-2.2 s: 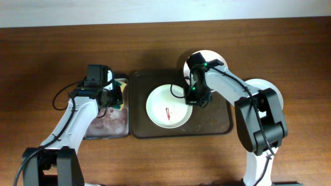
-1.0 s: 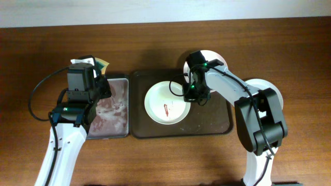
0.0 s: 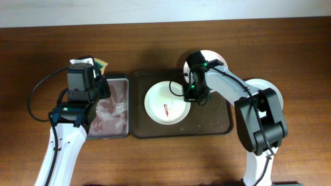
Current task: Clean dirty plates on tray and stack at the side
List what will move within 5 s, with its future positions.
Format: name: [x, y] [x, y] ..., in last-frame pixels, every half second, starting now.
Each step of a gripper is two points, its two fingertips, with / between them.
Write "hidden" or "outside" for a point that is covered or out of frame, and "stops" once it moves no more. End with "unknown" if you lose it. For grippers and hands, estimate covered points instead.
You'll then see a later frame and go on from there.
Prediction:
yellow and green sponge: [99, 68] [115, 76] [132, 84] [150, 93] [165, 102] [163, 103] [169, 101] [173, 100] [173, 100] [169, 101] [160, 98]
robot's left gripper: [96, 80]/[96, 80] [109, 102]/[109, 102] [117, 103]/[117, 103] [148, 94]/[148, 94] [167, 105]/[167, 105] [161, 104]/[161, 104] [168, 106]/[168, 106] [171, 101]/[171, 101] [172, 102]/[172, 102] [171, 101]/[171, 101] [158, 100]/[158, 100]

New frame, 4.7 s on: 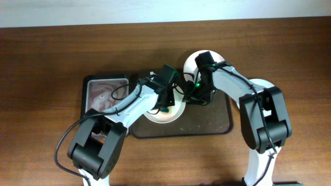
white plate with red streak: [163, 102] [165, 101] [165, 99] [165, 97] [166, 97] [166, 98] [167, 99] [167, 100] [168, 103] [174, 100] [186, 90]
yellow and green sponge: [167, 102] [164, 99] [163, 97] [154, 94] [153, 93] [156, 91] [158, 90] [158, 93] [156, 93] [139, 91] [109, 94]
robot's left gripper: [164, 103]/[164, 103] [161, 94]/[161, 94] [162, 106]/[162, 106] [157, 94]/[157, 94] [161, 109]/[161, 109] [155, 89]/[155, 89] [164, 102]/[164, 102] [159, 83]/[159, 83] [157, 102]/[157, 102] [135, 94]/[135, 94] [108, 94]/[108, 94]
robot's right gripper: [184, 101]/[188, 103] [185, 102]/[188, 103] [185, 102]/[188, 103] [185, 103]/[188, 104] [187, 104]/[188, 105] [188, 105]/[188, 105] [188, 106]/[188, 106] [188, 106]/[188, 106] [189, 108]/[189, 108] [192, 106]/[192, 106] [209, 90]/[209, 90]

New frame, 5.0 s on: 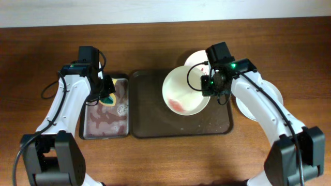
white plate with red streak: [186, 90] [174, 94] [171, 103] [169, 106] [169, 106] [166, 108] [161, 113] [160, 106] [162, 108] [161, 109] [161, 111]
yellow and green sponge: [109, 94] [111, 102] [111, 102] [111, 102] [111, 102] [111, 102] [111, 102] [112, 102] [115, 101] [117, 101] [125, 98]
robot's left gripper: [108, 94]/[108, 94] [109, 103]/[109, 103] [110, 103]/[110, 103] [110, 103]/[110, 103] [110, 103]/[110, 103] [110, 103]/[110, 103] [110, 103]/[110, 103] [111, 103]/[111, 103] [115, 102]/[115, 102] stops
robot's right gripper: [209, 90]/[209, 90] [197, 90]/[197, 90] [193, 101]/[194, 101] [185, 99]/[193, 94] [190, 114]/[200, 114] [182, 119]/[186, 119] [183, 114]/[184, 114] [182, 114]/[187, 113] [183, 106]/[183, 106] [180, 120]/[188, 119] [182, 112]/[183, 112]

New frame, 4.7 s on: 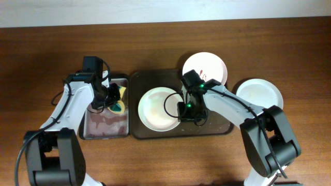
white plate with red streak: [161, 109] [160, 112] [160, 115] [160, 116] [159, 115] [158, 115] [158, 114] [159, 114] [159, 115] [168, 108] [174, 105]
yellow and green sponge: [117, 101] [130, 97] [143, 93] [156, 97] [158, 99] [155, 99] [160, 106] [137, 97] [122, 98] [118, 105] [118, 107]
robot's left gripper: [116, 102]/[116, 102] [117, 102]/[117, 102] [139, 96]/[139, 96] [155, 97]/[155, 97] [160, 109]/[160, 109] [156, 101]/[156, 101] [159, 108]/[159, 108] [138, 95]/[138, 95] [113, 97]/[113, 97] [111, 111]/[122, 109] [110, 111]/[122, 108]
robot's right gripper: [179, 121]/[186, 121] [182, 105]/[182, 105] [182, 114]/[182, 114] [182, 114]/[182, 114] [182, 114]/[182, 114] [181, 114]/[182, 114] [181, 114]/[182, 114] [179, 113]/[183, 113] [182, 116]/[182, 116] [187, 103]/[187, 103] [195, 96]/[195, 96]

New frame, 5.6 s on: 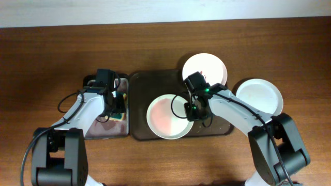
white plate with red streak: [170, 117] [176, 104] [181, 91] [178, 79] [183, 72] [210, 72] [236, 72] [253, 86] [259, 100] stops
robot's right gripper: [193, 116]/[193, 115] [190, 118]/[190, 118] [198, 84]/[198, 84] [194, 76]/[194, 76] [193, 69]/[193, 69] [194, 67]/[194, 67] [241, 72]/[241, 72] [281, 101]/[281, 101] [262, 103]/[271, 111] [229, 121]/[229, 121] [189, 140]/[189, 140]

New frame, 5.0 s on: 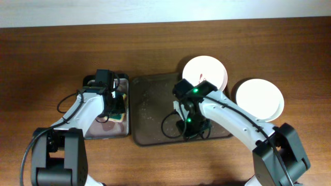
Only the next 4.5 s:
white plate with red squiggle: [205, 77] [205, 77] [205, 77] [205, 76] [204, 74] [204, 73] [204, 73] [201, 78] [180, 106] [175, 113]
robot's right gripper: [189, 140]/[189, 140] [190, 151]/[190, 151] [189, 146]/[189, 146] [189, 145]/[189, 145] [186, 141]/[186, 141] [182, 125]/[183, 125] [220, 87]/[227, 89] [212, 93]/[218, 95] [199, 112]/[200, 112] [195, 96]/[200, 97]

